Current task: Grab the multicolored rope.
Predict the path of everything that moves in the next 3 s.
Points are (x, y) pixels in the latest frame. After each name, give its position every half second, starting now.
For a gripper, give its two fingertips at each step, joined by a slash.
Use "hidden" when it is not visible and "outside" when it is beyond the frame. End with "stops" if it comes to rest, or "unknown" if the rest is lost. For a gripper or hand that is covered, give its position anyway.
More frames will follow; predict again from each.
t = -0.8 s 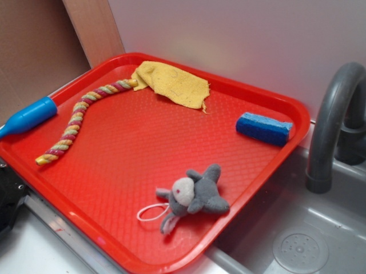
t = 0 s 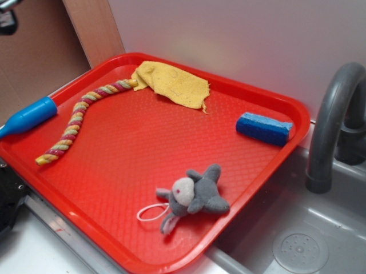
multicolored rope: (79, 111) (79, 111) (79, 111) (79, 111) (80, 112) (77, 113) (67, 114)
robot's right gripper: outside (5, 45)/(42, 39) (29, 91)/(64, 88) (42, 115)/(76, 113) (52, 127)/(81, 128) (57, 130)/(73, 130) (50, 95)/(65, 95)

